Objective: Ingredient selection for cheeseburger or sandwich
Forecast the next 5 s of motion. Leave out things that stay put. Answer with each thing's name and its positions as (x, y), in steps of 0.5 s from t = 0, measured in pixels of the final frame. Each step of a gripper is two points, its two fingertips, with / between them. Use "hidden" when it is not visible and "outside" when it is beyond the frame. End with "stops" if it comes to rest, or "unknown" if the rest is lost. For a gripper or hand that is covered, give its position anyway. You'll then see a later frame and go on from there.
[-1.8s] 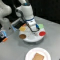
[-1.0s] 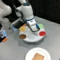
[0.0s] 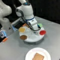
robot gripper: (35, 33)/(31, 29) (36, 32)/(31, 29) (36, 32)/(31, 29) (36, 32)/(31, 29) (36, 32)/(31, 29) (36, 32)/(31, 29) (36, 32)/(31, 29) (36, 33)/(31, 29) (36, 32)/(31, 28) (36, 31)/(32, 27) (36, 30)/(32, 26)

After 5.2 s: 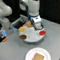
robot gripper: (36, 30)/(32, 25) (33, 29)/(32, 24) (30, 30)/(31, 25) (27, 30)/(29, 25) (23, 31)/(27, 26) (20, 33)/(25, 27) (17, 34)/(22, 28) (17, 35)/(21, 28) (16, 37)/(20, 30) (17, 39)/(20, 31) (17, 41)/(20, 33)

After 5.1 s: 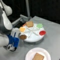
brown burger patty: (23, 37) (23, 37) (23, 37) (23, 37) (23, 37) (23, 37) (23, 37) (23, 37) (23, 37) (21, 37) (21, 37)
robot gripper: (18, 42)/(20, 34) (19, 41)/(21, 34) (20, 41)/(22, 34) (21, 41)/(23, 34) (21, 41)/(23, 34) (21, 41)/(23, 34) (21, 40)/(23, 36) (21, 39)/(22, 36) (22, 39)/(22, 37) (20, 39)/(20, 37) (19, 39)/(20, 37)

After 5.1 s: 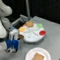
brown burger patty: (21, 37) (22, 37) (24, 36) (27, 37) hidden hidden hidden hidden hidden hidden hidden
robot gripper: (19, 39)/(20, 37) (20, 38)/(21, 37) (23, 38)/(23, 37) (26, 38)/(26, 37) (28, 39)/(29, 38) (31, 41)/(31, 40) (33, 43)/(34, 42) (36, 45)/(36, 44) (38, 48)/(38, 47) (39, 50)/(39, 49) (38, 51)/(39, 50)

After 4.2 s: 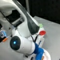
robot gripper: (39, 49)/(39, 48) (38, 50)/(39, 49) (38, 52)/(39, 51) (38, 53)/(38, 52) (38, 54)/(38, 53) (38, 56)/(39, 55) (38, 56)/(39, 55) (38, 57)/(39, 54) (37, 58)/(40, 53) (37, 59)/(41, 52) (37, 57)/(41, 50)

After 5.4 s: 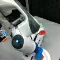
robot gripper: (36, 52)/(41, 45) (34, 47)/(39, 40) (31, 40)/(36, 35) (27, 34)/(32, 29) (27, 32)/(33, 28) (28, 30)/(34, 26) (27, 29)/(33, 25) (28, 28)/(34, 24) (28, 29)/(33, 25) (28, 30)/(33, 26) (28, 31)/(33, 27)

